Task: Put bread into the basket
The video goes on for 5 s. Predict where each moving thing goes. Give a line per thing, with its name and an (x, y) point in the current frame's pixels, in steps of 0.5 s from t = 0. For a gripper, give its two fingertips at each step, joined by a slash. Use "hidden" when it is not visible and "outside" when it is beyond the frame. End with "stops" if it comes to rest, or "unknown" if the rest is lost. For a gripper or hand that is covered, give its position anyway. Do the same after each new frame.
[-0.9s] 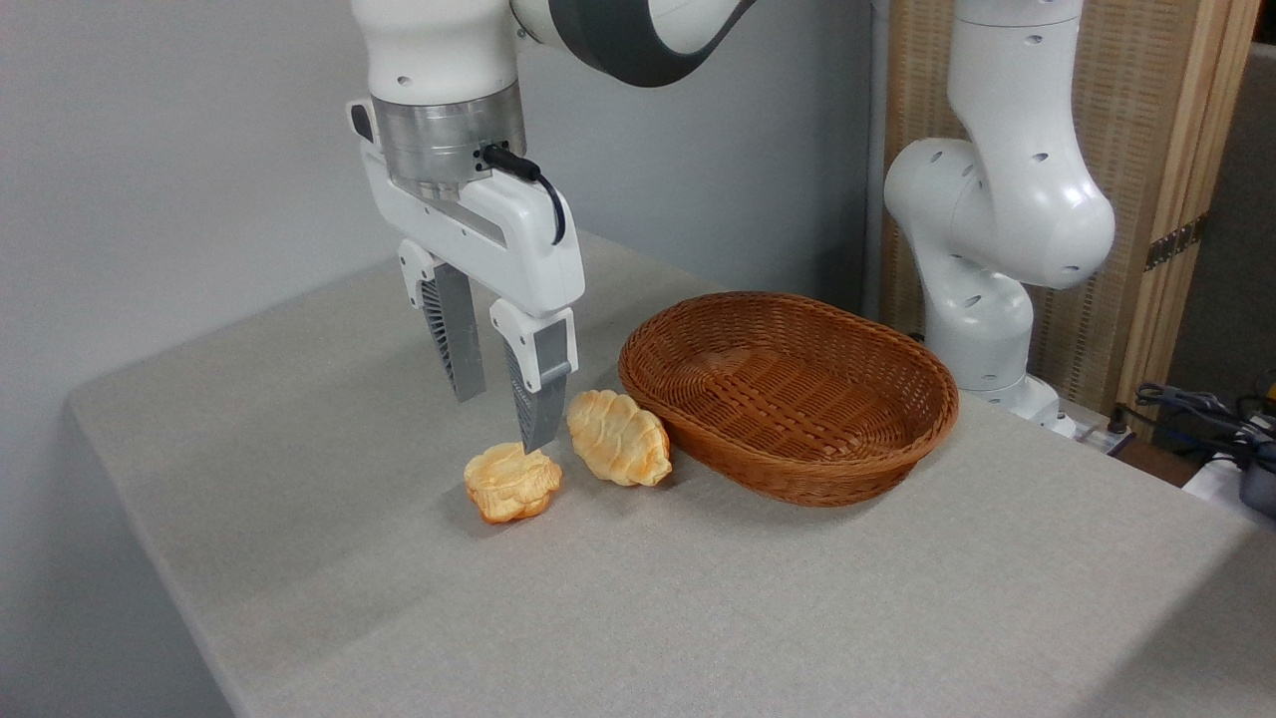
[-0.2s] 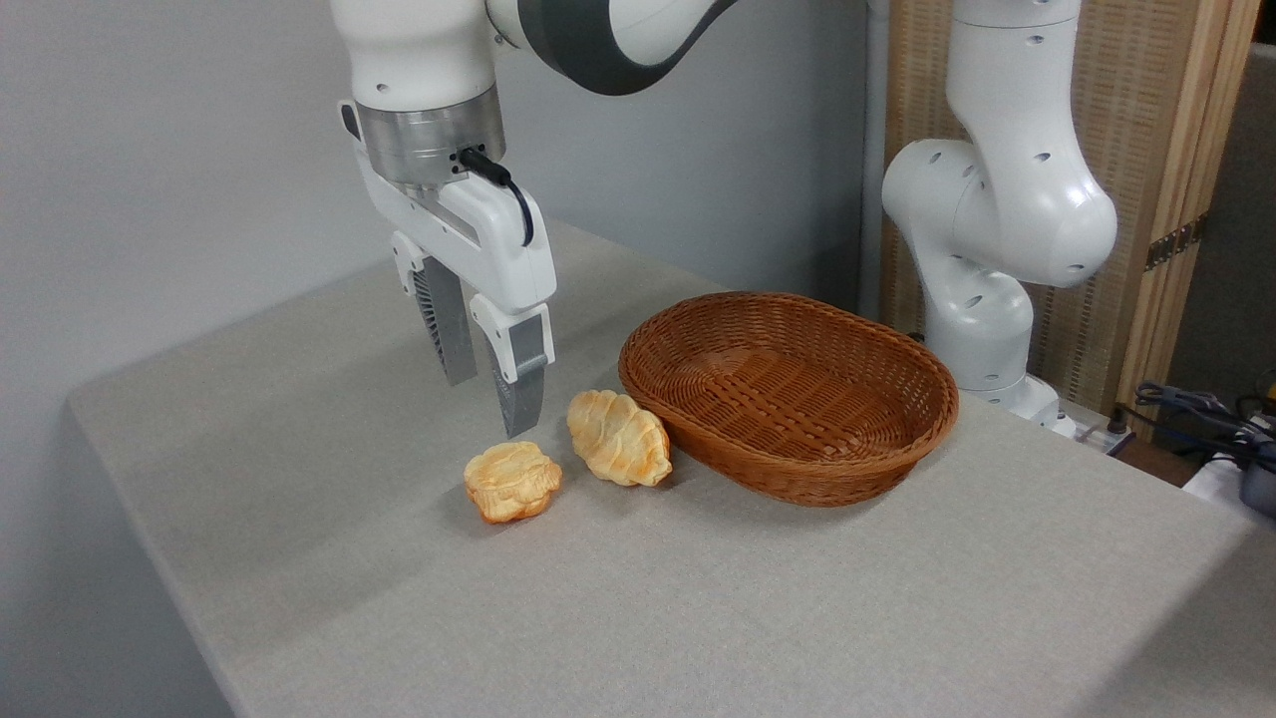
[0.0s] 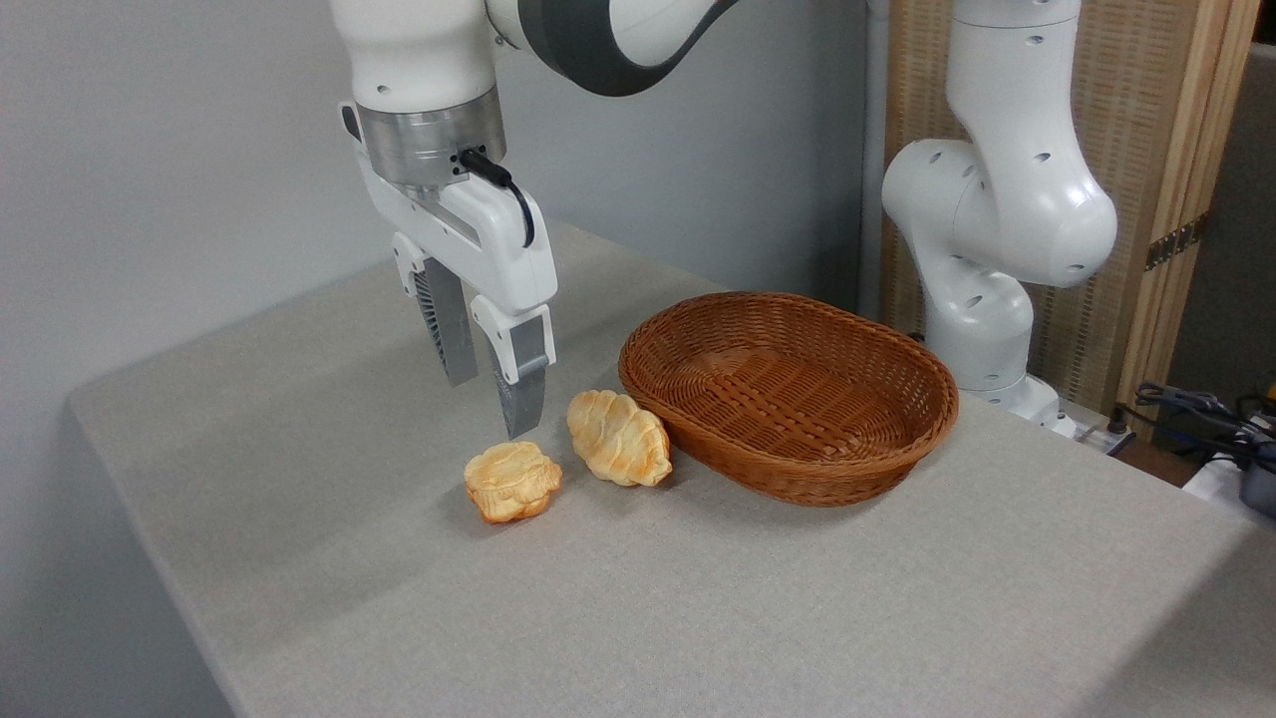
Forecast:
round golden bread roll: (512, 483) (512, 483) (512, 483) (512, 485) (510, 489) (510, 489) (508, 466) (558, 416) (645, 348) (699, 321) (734, 349)
white gripper with gray fingers: (522, 433)/(461, 381) (550, 455)/(492, 403) (526, 491)/(486, 439) (530, 505)/(492, 455) (530, 507)/(494, 459) (528, 507)/(500, 469) (520, 478)/(498, 446) (568, 427)/(550, 397) (654, 360)/(638, 330) (706, 334)/(692, 298) (718, 341)/(703, 293)

